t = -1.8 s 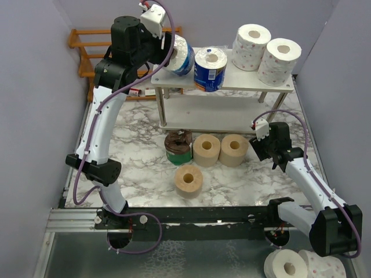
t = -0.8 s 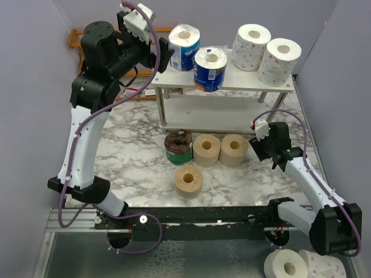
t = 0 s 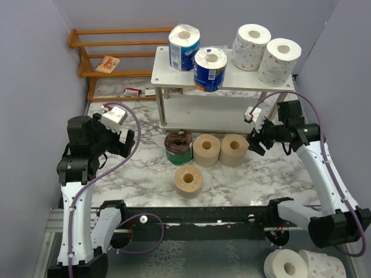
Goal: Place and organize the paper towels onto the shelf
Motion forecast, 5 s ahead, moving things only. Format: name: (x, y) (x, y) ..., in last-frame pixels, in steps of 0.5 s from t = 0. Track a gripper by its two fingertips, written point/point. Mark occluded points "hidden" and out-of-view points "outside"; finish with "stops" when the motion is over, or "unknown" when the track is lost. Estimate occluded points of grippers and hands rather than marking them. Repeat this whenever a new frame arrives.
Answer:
brown paper roll: (234, 150) (234, 150) (234, 150) (234, 150) (239, 145) (246, 134) hidden hidden hidden (254, 117) (253, 118)
robot's left gripper: (113, 130)/(135, 141) (90, 138)/(114, 139) stops
robot's right gripper: (248, 148)/(255, 134) (242, 159)/(245, 144) (231, 160)/(234, 145) (231, 157)/(234, 145) (237, 152)/(237, 150) (246, 134)/(247, 132) (241, 121)/(243, 119) (243, 118)/(245, 117) (246, 117)/(248, 116) (247, 116)/(250, 113) (247, 116)/(252, 112)

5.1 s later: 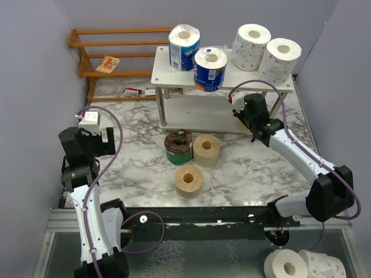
brown paper roll: (206, 150) (206, 150) (206, 150) (206, 150) (206, 150) (206, 149) (206, 148) (206, 148) (213, 143) (223, 136) hidden
robot's right gripper: (247, 116)/(252, 112) (246, 113)/(252, 108) (232, 156)/(234, 149) (217, 166)/(218, 144) (204, 163)/(204, 142) (203, 155)/(204, 142) (206, 154)/(206, 146) (207, 156)/(208, 147) (208, 152)/(209, 150) (221, 140)/(221, 137) (221, 129)/(222, 126)

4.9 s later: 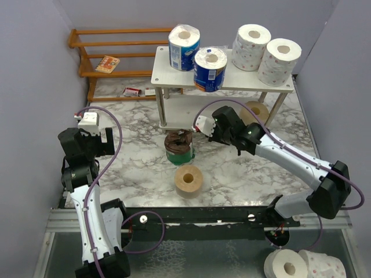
brown paper roll: (188, 181) (188, 181) (188, 181) (188, 181) (188, 181) (188, 181) hidden hidden hidden hidden (205, 141)
robot's right gripper: (220, 133)/(221, 130) (219, 119)/(221, 117) (219, 122)/(223, 116) (221, 119)/(230, 107) (222, 141)/(232, 119) (206, 196)/(198, 173) (196, 201)/(188, 179) (195, 194)/(189, 173) (189, 184)/(188, 179) (200, 172)/(199, 169) (205, 147)/(205, 144)

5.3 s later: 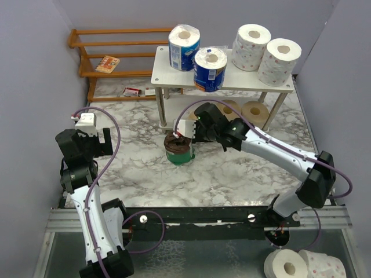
brown paper roll: (202, 125) hidden hidden hidden hidden (201, 108) stops
robot's left gripper: (84, 141)/(109, 140) (83, 141)/(108, 140) (83, 141)/(108, 140) (83, 141)/(108, 140) (84, 139)/(109, 139) (105, 122)/(126, 132) (133, 122)/(149, 136) (157, 124)/(171, 141) (173, 134)/(182, 154) stops
robot's right gripper: (200, 132)/(200, 129) (197, 122)/(197, 119) (200, 115)/(201, 110) (200, 114)/(202, 103) (208, 129)/(215, 105) (237, 150)/(251, 133) (277, 128)/(301, 125) (267, 135)/(288, 130) stops

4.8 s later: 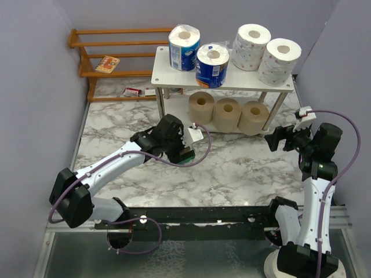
green and brown wrapped roll: (179, 147) (178, 147) (177, 144) (178, 133) (178, 122) (179, 111) (179, 109) (176, 104) stops
robot's left gripper: (174, 137)/(182, 157) (173, 140)/(179, 155) (176, 146)/(176, 147) (175, 137)/(176, 139) (179, 126)/(180, 127) (180, 116)/(180, 117) (180, 113)/(181, 116) (181, 97)/(187, 116) (185, 100)/(192, 123) (154, 78)/(173, 101) (124, 114)/(146, 128)
robot's right gripper: (266, 135)/(286, 130) (266, 135)/(287, 130) (266, 135)/(286, 130) (266, 136)/(286, 129) (266, 136)/(286, 130) (266, 136)/(286, 130) (266, 136)/(287, 130) (266, 136)/(287, 130) (267, 136)/(287, 130) (271, 135)/(293, 131) (273, 136)/(295, 132)

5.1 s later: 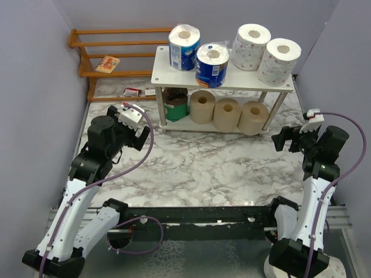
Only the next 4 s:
robot's left gripper: (124, 119)/(146, 132) (125, 133)/(146, 145) (117, 136)/(138, 145) (108, 138)/(130, 144) (102, 140)/(124, 144) stops

